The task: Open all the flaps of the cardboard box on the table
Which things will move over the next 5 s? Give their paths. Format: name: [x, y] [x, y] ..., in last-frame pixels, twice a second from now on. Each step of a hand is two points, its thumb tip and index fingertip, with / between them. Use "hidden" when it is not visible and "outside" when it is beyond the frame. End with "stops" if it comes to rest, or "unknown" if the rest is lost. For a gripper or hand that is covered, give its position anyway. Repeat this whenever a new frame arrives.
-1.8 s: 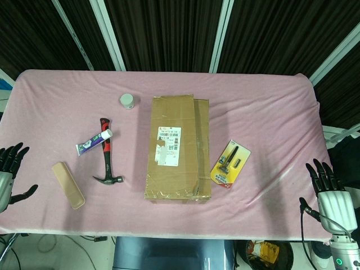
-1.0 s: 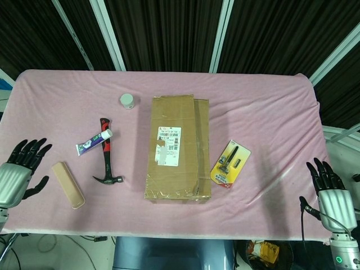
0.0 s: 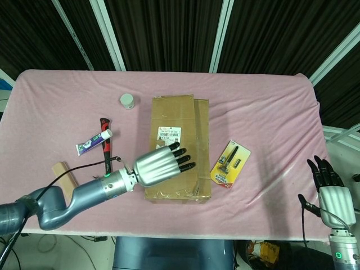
left robot hand: [168, 175]/[195, 164] [194, 183]/[218, 173] [194, 183]/[215, 174] [193, 182]/[212, 173] [183, 177]/[204, 164] [163, 171]/[186, 155] [132, 169]/[156, 151] [103, 167]/[126, 149] [70, 171]/[80, 145] [36, 185]/[29, 150] [32, 186]/[21, 152]
right robot hand: [299, 195]/[308, 160] [298, 195]/[307, 160] [298, 195]/[306, 160] [298, 195]/[306, 160] [298, 195]/[307, 160] [299, 194]/[308, 159] [300, 192]/[309, 158] [299, 192]/[308, 158] [288, 187]/[289, 155] [253, 174]/[238, 147] [195, 171]/[176, 151]

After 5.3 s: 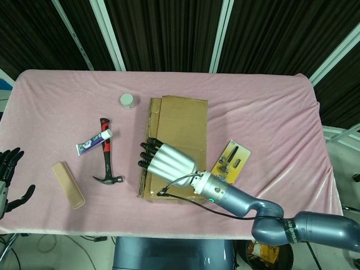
brown cardboard box: [174, 149] [174, 149] [174, 149] [175, 149] [177, 148] [179, 148] [181, 150] [183, 150] stops
left robot hand: [34, 186]/[24, 152] [33, 184]/[22, 150] [34, 184]/[22, 150] [34, 184]/[23, 150] [34, 185]/[24, 150] [34, 186]/[25, 151] [34, 186]/[25, 152] [34, 186]/[26, 152] [35, 187]/[28, 153] [42, 184]/[39, 151] [72, 166]/[80, 140]
right robot hand: [156, 175]/[139, 164] [149, 181]/[133, 172] [156, 178]/[142, 168] [162, 175]/[148, 163] [172, 173]/[157, 160] [189, 170]/[173, 155] [211, 168]/[193, 150] [235, 165]/[216, 145] [267, 160]/[249, 135] [288, 162]/[275, 134] [291, 166]/[284, 138]

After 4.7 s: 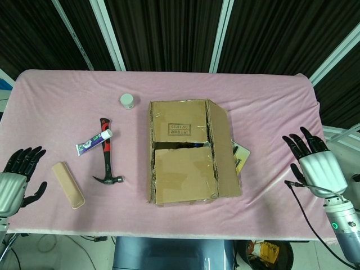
left robot hand: [46, 182]/[46, 150] [90, 155]/[103, 133] [132, 139]/[152, 126] [160, 144]/[178, 135] [167, 150]/[185, 143] [169, 153]/[191, 148] [175, 167]/[200, 160] [181, 192]/[210, 187] [178, 202]/[206, 197] [144, 177]/[160, 156] [79, 156]/[78, 120]
right robot hand: [292, 164]/[283, 137] [291, 166]/[284, 139] [291, 167]/[287, 139] [292, 166]/[290, 138] [293, 166]/[290, 138] [291, 166]/[289, 138] [292, 165]/[290, 137] [293, 165]/[290, 137] [293, 165]/[291, 137] [291, 165]/[289, 137] [278, 164]/[275, 136]

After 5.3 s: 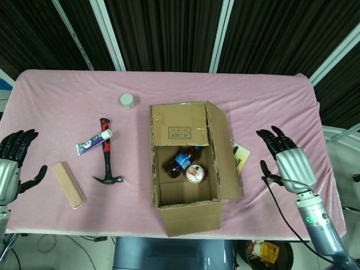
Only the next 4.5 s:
left robot hand: [46, 166]/[38, 133] [38, 172]/[27, 140] [36, 170]/[24, 138] [36, 169]/[24, 137] [37, 169]/[25, 137] [39, 170]/[28, 138] [40, 170]/[29, 139] [42, 172]/[31, 140] [42, 174]/[31, 140] [43, 179]/[32, 142]
right robot hand: [262, 161]/[257, 132] [206, 161]/[188, 143] [179, 171]/[167, 158] [181, 170]/[168, 158] [178, 162]/[169, 150] [178, 137]/[165, 120] [173, 106]/[160, 83] [171, 112]/[158, 90] [210, 126]/[200, 92] [271, 170]/[271, 133]

